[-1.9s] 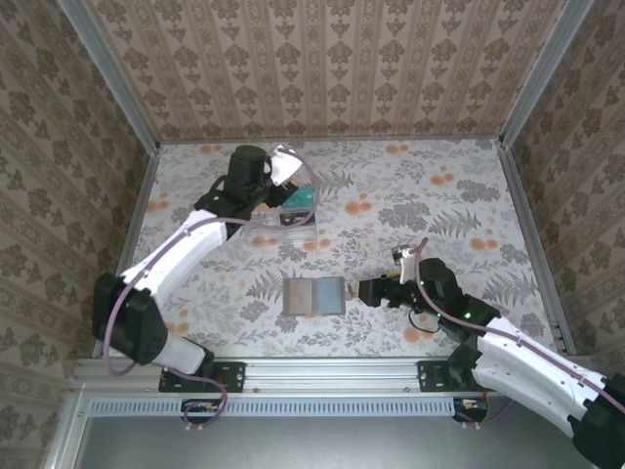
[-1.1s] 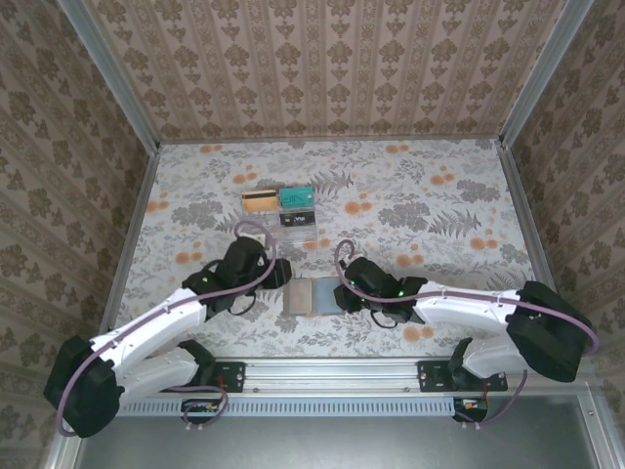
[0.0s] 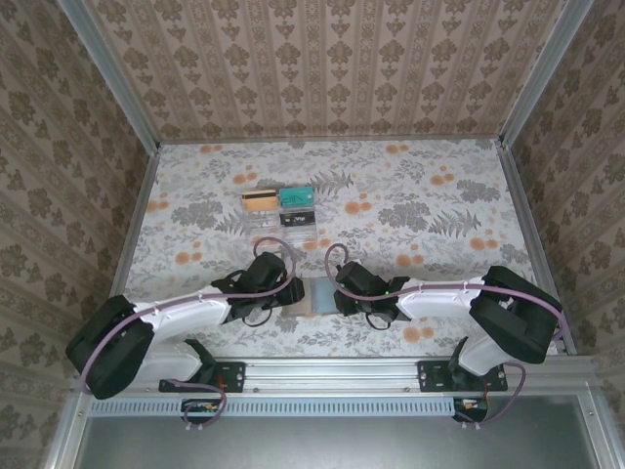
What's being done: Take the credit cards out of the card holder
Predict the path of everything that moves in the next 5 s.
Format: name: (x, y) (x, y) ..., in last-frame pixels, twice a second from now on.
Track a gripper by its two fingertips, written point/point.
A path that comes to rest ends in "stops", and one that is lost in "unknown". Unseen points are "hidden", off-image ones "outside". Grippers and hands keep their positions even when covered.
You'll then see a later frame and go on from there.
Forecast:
orange credit card: (299, 296) (299, 296) (301, 296) (306, 296) stops
robot's left gripper: (288, 291)/(300, 289) (291, 292)/(303, 289) (306, 291)/(317, 289) (321, 285)/(332, 285) (303, 283)/(309, 282) (297, 292)/(297, 292) stops
robot's right gripper: (340, 298)/(346, 296) (340, 297)/(346, 296) (339, 297)/(346, 296) (349, 291)/(357, 290) (341, 283)/(350, 282) (324, 292)/(329, 292) (317, 293)/(323, 293) (316, 295)/(319, 295) (322, 292)/(322, 292) (328, 290)/(329, 290) (325, 290)/(328, 291)

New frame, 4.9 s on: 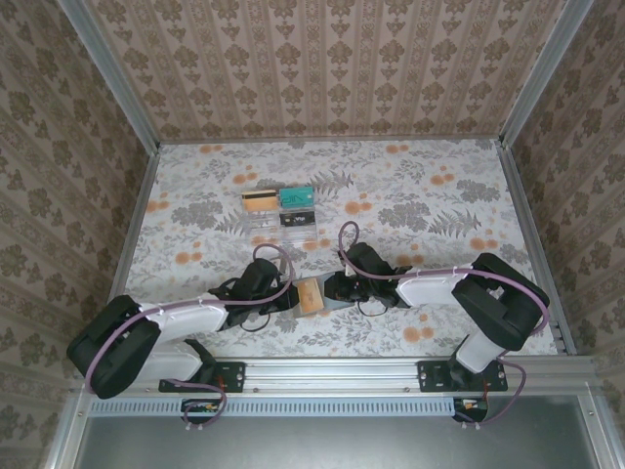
orange credit card: (311, 295) (311, 295) (311, 295) (311, 295) (311, 294) (316, 292) (317, 292) (317, 292) (319, 287) (332, 268) (324, 243)
robot's left gripper: (297, 295)/(297, 295) (297, 296)/(297, 296) (298, 296)/(298, 296) (298, 295)/(298, 295) (298, 295)/(298, 295) (297, 296)/(298, 296) (300, 293)/(303, 293) (304, 296)/(305, 296) (304, 296)/(304, 296) (294, 294)/(298, 294) (245, 276)/(274, 271)
robot's right gripper: (325, 290)/(328, 291) (319, 292)/(322, 292) (319, 293)/(323, 293) (320, 293)/(324, 293) (322, 291)/(322, 291) (327, 288)/(327, 288) (328, 290)/(328, 290) (323, 289)/(328, 290) (329, 287)/(329, 287) (347, 276)/(347, 276) (333, 240)/(333, 240)

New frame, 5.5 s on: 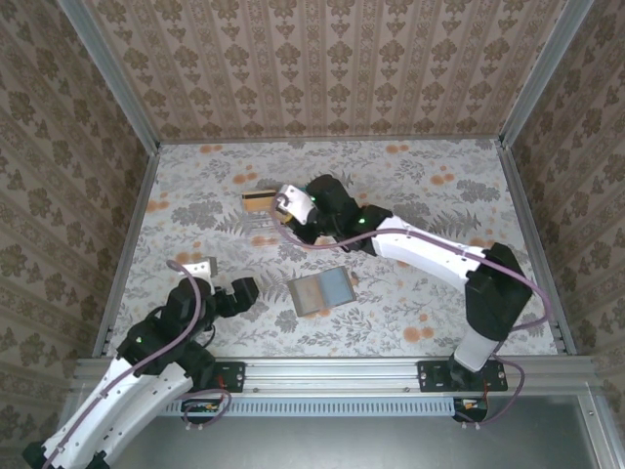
orange credit card: (283, 211) (260, 204) stops
robot's left gripper: (221, 288)/(252, 281) (201, 294)/(234, 283) (191, 293)/(224, 280) (191, 293)/(224, 280) (191, 293)/(224, 279) (191, 292)/(225, 279) (203, 289)/(235, 279) (245, 287)/(262, 281) (277, 292)/(289, 289) (291, 290)/(303, 286) (291, 290)/(301, 287)
robot's right gripper: (289, 218)/(289, 218) (266, 200)/(266, 199) (266, 196)/(266, 196) (264, 197)/(264, 197) (262, 201)/(262, 201) (263, 204)/(263, 192) (268, 201)/(272, 190) (304, 213)/(312, 208) (344, 279)/(352, 277) (345, 285)/(350, 284) (339, 296)/(344, 295)

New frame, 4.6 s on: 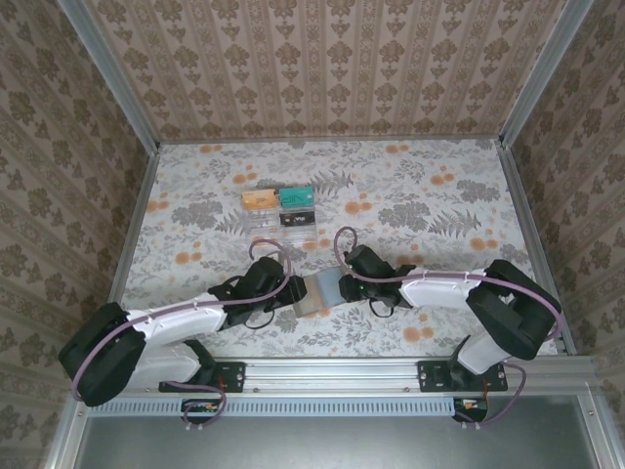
robot's left gripper: (292, 290)/(303, 286) (291, 291)/(300, 288) (288, 294)/(297, 291) (291, 292)/(302, 289) (292, 290)/(314, 284) (293, 289)/(318, 283) (292, 290)/(317, 284) (289, 280)/(314, 274) (285, 288)/(311, 281) stops
robot's right gripper: (343, 287)/(348, 286) (339, 296)/(344, 295) (338, 296)/(344, 295) (338, 296)/(343, 295) (337, 296)/(342, 295) (338, 295)/(349, 293) (345, 284)/(360, 282) (345, 285)/(360, 283) (344, 295)/(356, 293) stops

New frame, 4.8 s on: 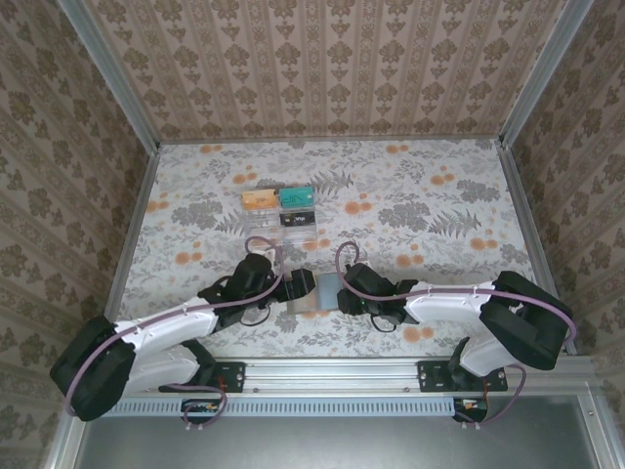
robot's left gripper: (287, 286)/(312, 279) (289, 288)/(314, 282) (293, 290)/(317, 284) (297, 288)/(322, 283) (300, 289)/(325, 284) (299, 290)/(324, 285) (299, 290)/(324, 286) (290, 286)/(299, 284) (295, 295)/(295, 295) stops
robot's right gripper: (342, 299)/(353, 297) (341, 299)/(353, 297) (341, 299)/(352, 297) (340, 298)/(352, 296) (340, 298)/(352, 296) (339, 298)/(352, 296) (347, 286)/(361, 284) (330, 291)/(337, 289) (324, 291)/(328, 290) stops

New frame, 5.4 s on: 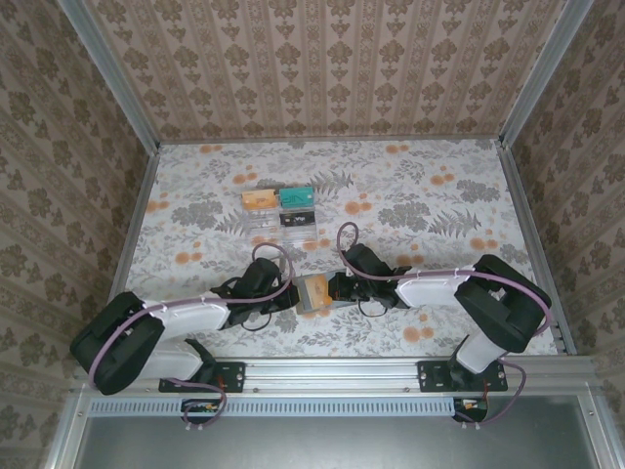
orange credit card: (319, 290) (321, 289) (324, 288) (328, 286) (342, 279) (345, 269) (303, 228) (264, 211) hidden hidden hidden
robot's left gripper: (297, 295)/(297, 295) (303, 290)/(303, 290) (306, 294)/(306, 294) (304, 295)/(304, 294) (301, 290)/(301, 290) (272, 280)/(296, 275) (233, 279)/(259, 270) (218, 287)/(247, 276) (200, 292)/(229, 279) stops
robot's right gripper: (330, 289)/(330, 289) (325, 289)/(332, 290) (325, 289)/(327, 290) (337, 286)/(337, 286) (349, 277)/(349, 277) (352, 271)/(353, 271) (309, 230)/(309, 230) (268, 211)/(268, 211) (259, 202)/(259, 202) stops

